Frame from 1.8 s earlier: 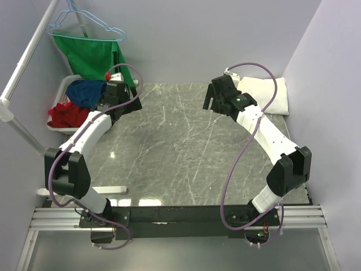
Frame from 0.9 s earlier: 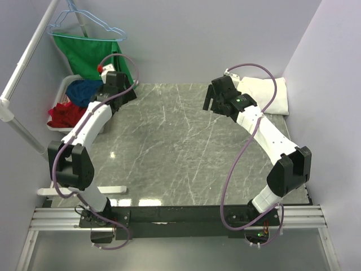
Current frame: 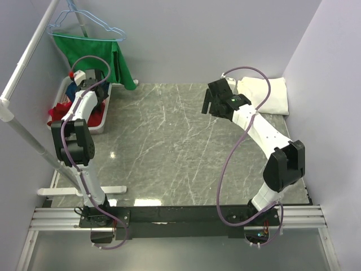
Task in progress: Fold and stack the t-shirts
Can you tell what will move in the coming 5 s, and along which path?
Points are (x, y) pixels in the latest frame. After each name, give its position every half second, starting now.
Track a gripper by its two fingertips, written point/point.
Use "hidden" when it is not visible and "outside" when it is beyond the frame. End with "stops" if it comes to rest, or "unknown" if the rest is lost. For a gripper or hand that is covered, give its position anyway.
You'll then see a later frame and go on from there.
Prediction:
blue printed t-shirt: (87, 94) (87, 94) (95, 94) (108, 95) (147, 95) (182, 107) (190, 135) (172, 138) (170, 138) (168, 138) (170, 132)
robot's left gripper: (89, 109)/(100, 100) (93, 105)/(93, 105) (98, 95)/(98, 95) (122, 74)/(122, 74) (166, 71)/(166, 71) (181, 40)/(181, 40) (162, 80)/(162, 80) (134, 91)/(134, 91) (129, 97)/(129, 97) (126, 101)/(126, 101) (123, 101)/(123, 101)
robot's right gripper: (208, 110)/(224, 114) (205, 109)/(222, 113) (206, 109)/(223, 112) (217, 93)/(233, 100) (219, 90)/(234, 98) (224, 90)/(239, 99) (222, 108)/(237, 116) (208, 123)/(223, 127) (198, 145)/(206, 145) (192, 152)/(200, 152) (197, 148)/(197, 148)

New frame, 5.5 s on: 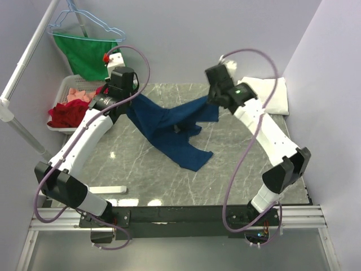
blue printed t-shirt: (172, 125) (185, 107) (198, 102) (217, 114) (200, 136) (191, 141) (189, 141) (187, 140) (186, 138) stops
robot's left gripper: (125, 89)/(125, 89) (126, 78)/(126, 78) (133, 74)/(133, 74) (146, 84)/(146, 84) (149, 122)/(149, 122) (128, 135)/(128, 135) (130, 132)/(130, 132) (133, 114)/(133, 114) (133, 110)/(133, 110) (132, 110)/(132, 110) (128, 110)/(128, 110)
robot's right gripper: (215, 97)/(215, 97) (251, 65)/(251, 65) (296, 56)/(296, 56) (339, 48)/(339, 48) (231, 64)/(231, 64) (205, 78)/(205, 78) (194, 84)/(206, 90) (210, 120)/(222, 124) (205, 141)/(217, 142) (204, 153)/(215, 154) (208, 156)/(208, 156)

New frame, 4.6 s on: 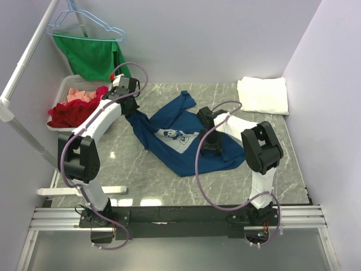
blue printed t-shirt: (186, 138) (186, 136) (193, 120) (193, 121) (194, 121) (194, 121) (194, 121) (194, 121) (195, 118) (189, 117) (183, 118)
robot's left gripper: (131, 110)/(131, 110) (128, 111)/(128, 111) (131, 116)/(131, 116) (123, 120)/(135, 116) (159, 134)/(169, 134) (169, 144)/(177, 144) (166, 147)/(173, 147) (167, 147)/(167, 147) (148, 129)/(148, 129) (122, 109)/(122, 109) (125, 111)/(125, 111)
robot's right gripper: (203, 155)/(213, 156) (210, 153)/(210, 153) (229, 121)/(229, 121) (226, 118)/(226, 118) (225, 118)/(225, 118) (224, 121)/(224, 121) (223, 123)/(223, 123) (223, 123)/(223, 123) (230, 119)/(230, 119) (228, 108)/(228, 108) (224, 97)/(230, 101)

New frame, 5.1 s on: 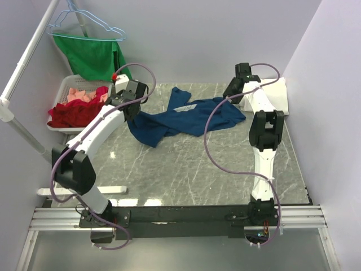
blue printed t-shirt: (183, 118) (183, 118) (183, 118) (181, 118) (178, 117) (174, 117) (177, 123) (177, 123) (177, 123) (177, 123) (177, 118)
robot's left gripper: (125, 111)/(125, 111) (127, 108)/(127, 108) (127, 107)/(127, 107) (124, 107)/(124, 107) (117, 106)/(117, 106) (105, 93)/(105, 93) (121, 103)/(121, 103) (124, 106)/(124, 106) (123, 107)/(123, 107) (122, 109)/(122, 109) (121, 104)/(121, 104)
robot's right gripper: (224, 98)/(230, 102) (207, 116)/(213, 118) (204, 126)/(212, 128) (208, 128)/(208, 128) (213, 123)/(213, 123) (210, 110)/(216, 112) (207, 126)/(211, 127) (193, 143)/(201, 143) (186, 149)/(194, 148) (191, 148)/(192, 148) (208, 137)/(208, 137)

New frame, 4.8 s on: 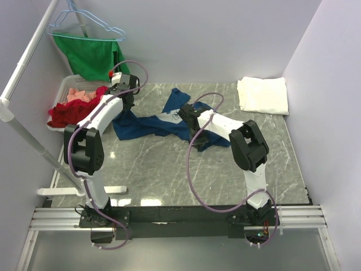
blue printed t-shirt: (177, 123) (177, 108) (174, 100) (170, 105) (165, 127) (156, 105) (147, 83) (158, 120) (177, 104) (183, 96) (180, 119)
robot's left gripper: (122, 108)/(122, 108) (110, 76)/(110, 76) (96, 46)/(96, 46) (37, 36)/(37, 36) (121, 32)/(121, 32) (109, 9)/(109, 9) (46, 23)/(46, 23) (69, 10)/(69, 10) (122, 30)/(122, 30) (108, 26)/(108, 26) (127, 144)/(127, 144)
robot's right gripper: (200, 148)/(200, 148) (242, 95)/(242, 95) (246, 74)/(246, 74) (267, 63)/(267, 63) (231, 71)/(231, 71) (243, 63)/(243, 63) (262, 77)/(262, 77) (262, 69)/(262, 69) (246, 61)/(246, 61) (252, 71)/(252, 71) (232, 151)/(232, 151)

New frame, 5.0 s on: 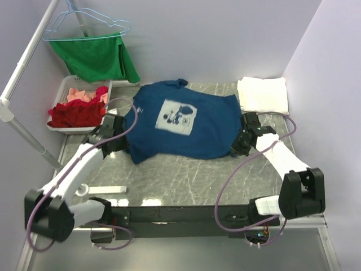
blue printed t-shirt: (179, 122) (177, 129) (177, 134) (177, 138) (176, 141) stops
robot's left gripper: (126, 145)/(126, 145) (120, 154)/(120, 154) (121, 169)/(121, 169) (119, 180)/(121, 179) (113, 183)/(125, 176) (128, 146)/(138, 140) (138, 142)/(146, 138) (133, 152)/(141, 147) (130, 156)/(137, 152) (136, 120)/(144, 115) (147, 114)/(154, 110)
robot's right gripper: (232, 153)/(232, 153) (235, 170)/(235, 170) (239, 177)/(239, 177) (238, 180)/(242, 182) (239, 166)/(246, 171) (228, 146)/(236, 151) (224, 146)/(232, 150) (223, 146)/(231, 149) (224, 144)/(232, 148) (227, 144)/(235, 148) (228, 138)/(237, 142)

